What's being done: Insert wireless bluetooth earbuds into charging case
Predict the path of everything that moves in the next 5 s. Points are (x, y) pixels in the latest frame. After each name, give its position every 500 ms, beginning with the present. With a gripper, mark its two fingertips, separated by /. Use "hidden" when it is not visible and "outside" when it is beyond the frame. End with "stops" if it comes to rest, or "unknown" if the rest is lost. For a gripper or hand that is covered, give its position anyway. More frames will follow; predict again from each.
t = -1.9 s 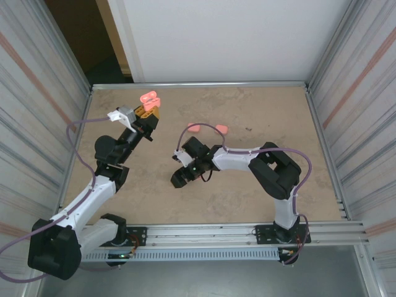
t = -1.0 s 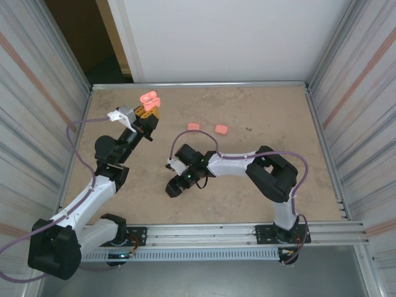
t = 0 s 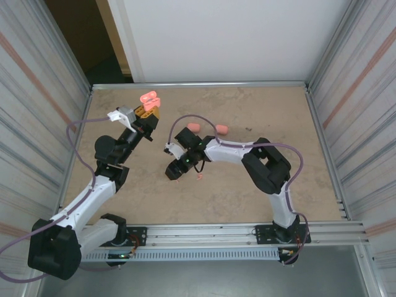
pink charging case: (150, 102) (150, 102) (150, 102) (150, 102) (150, 102) (153, 102) (159, 102) (169, 101) (186, 105) (189, 109) (189, 109)
pink earbud: (178, 179) hidden hidden hidden hidden hidden hidden (196, 127) (200, 107) (195, 99) (190, 104)
robot's left gripper: (151, 104)/(155, 106) (151, 104)/(155, 106) (151, 104)/(155, 106) (152, 104)/(156, 106) (152, 104)/(156, 106) (152, 104)/(156, 106) (156, 106)/(160, 108) (170, 103)/(173, 105) (186, 107)/(188, 111) (189, 111)/(191, 115) (190, 110)/(192, 114)
robot's right gripper: (167, 175)/(174, 169) (167, 180)/(174, 173) (171, 181)/(176, 176) (174, 182)/(178, 177) (176, 180)/(179, 178) (179, 178)/(181, 175) (185, 151)/(188, 149) (199, 125)/(202, 122) (200, 104)/(204, 100) (195, 97)/(198, 93) (190, 102)/(193, 98)

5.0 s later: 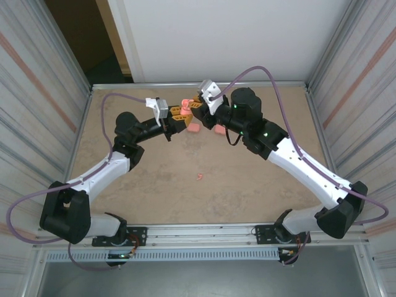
pink charging case: (189, 109) (190, 109) (190, 108) (190, 108) (183, 106) (174, 102) (170, 102) (167, 103) (162, 103) (155, 104) (153, 104)
pink earbud: (190, 104) (189, 105) (188, 107) (187, 108) (180, 107) (171, 103) (167, 102) (164, 104) (160, 103) (153, 104) (151, 105)
robot's left gripper: (190, 110)/(192, 114) (190, 110)/(192, 115) (191, 111)/(192, 115) (190, 110)/(192, 114) (184, 107)/(187, 111) (174, 103)/(177, 106) (170, 104)/(173, 106) (168, 105)/(171, 107) (163, 105)/(167, 107) (155, 107)/(159, 108) (154, 107)/(158, 108)
robot's right gripper: (190, 101)/(193, 97) (187, 105)/(190, 101) (183, 113)/(190, 103) (185, 111)/(199, 92) (201, 116)/(220, 99) (225, 128)/(245, 122) (224, 144)/(242, 142) (212, 159)/(230, 155) (204, 170)/(223, 164) (199, 173)/(217, 165) (191, 173)/(209, 164)

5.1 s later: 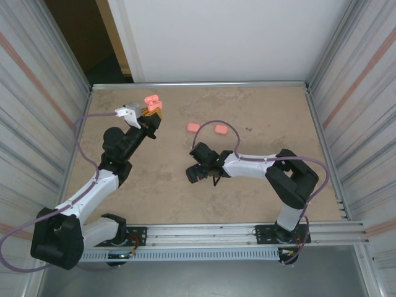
robot's right gripper: (191, 173)/(209, 164) (194, 176)/(212, 166) (197, 178)/(215, 168) (201, 178)/(219, 168) (204, 176)/(222, 166) (197, 169)/(210, 161) (195, 174)/(205, 168) (194, 173)/(202, 168) stops

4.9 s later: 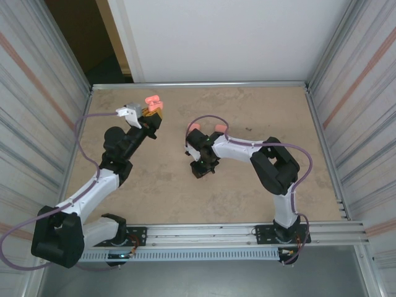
pink charging case: (154, 104) (157, 103) (160, 103) (173, 107) (178, 107) stops
pink earbud: (152, 105) (155, 104) (158, 103) (170, 108) (175, 108) stops
pink earbud: hidden hidden hidden hidden (192, 99) (184, 101) (183, 101) (183, 104) (183, 106) stops
robot's left gripper: (155, 107)/(159, 108) (157, 107)/(161, 108) (162, 105)/(166, 107) (174, 109)/(177, 112) (179, 109)/(182, 112) stops
robot's right gripper: (197, 174)/(201, 172) (199, 162)/(203, 160) (199, 140)/(203, 138) (200, 113)/(204, 110) (192, 94)/(196, 92) (184, 96)/(188, 94) (183, 97)/(187, 95) (183, 100)/(187, 97) (182, 102)/(189, 99) (185, 98)/(197, 92) (204, 105)/(218, 96)

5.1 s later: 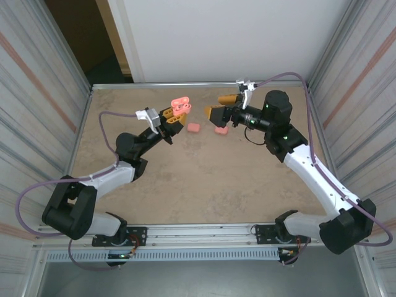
pink charging case: (181, 107) (187, 110) (189, 111) (191, 110) (192, 113) (191, 109) (194, 124) (201, 147) (203, 158) stops
pink earbud: (178, 109) (184, 111) (185, 112) (187, 111) hidden hidden hidden hidden hidden hidden hidden
pink earbud: (186, 107) (192, 110) (194, 111) (195, 110) hidden hidden hidden hidden hidden hidden hidden
robot's left gripper: (182, 109)/(185, 112) (188, 112)/(190, 116) (191, 112)/(193, 116) (192, 111)/(194, 116) (193, 111)/(195, 116) (193, 108)/(195, 111) (193, 124)/(196, 126) (201, 148)/(203, 150) (203, 160)/(205, 161) stops
robot's right gripper: (206, 107)/(218, 98) (203, 111)/(209, 100) (193, 113)/(196, 100) (191, 115)/(194, 101) (195, 119)/(197, 101) (216, 115)/(231, 101) (237, 115)/(258, 112) (240, 114)/(261, 114) (240, 121)/(260, 121) (235, 128)/(254, 128) (229, 131)/(248, 129)

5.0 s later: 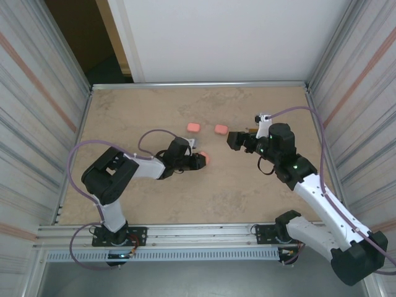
robot's left gripper: (203, 161)/(206, 161) (202, 160)/(206, 160) (200, 160)/(207, 160) (195, 161)/(204, 160) (173, 136)/(186, 137) (131, 131)/(153, 130) (111, 136)/(134, 132) (108, 137)/(131, 134) (113, 139)/(136, 138) (120, 140)/(142, 141) (118, 135)/(139, 135)
robot's right gripper: (229, 131)/(248, 129) (229, 131)/(249, 129) (229, 131)/(249, 129) (234, 132)/(254, 130) (254, 127)/(276, 128) (274, 141)/(295, 146) (270, 139)/(290, 143) (266, 140)/(286, 143) (266, 134)/(286, 137) stops

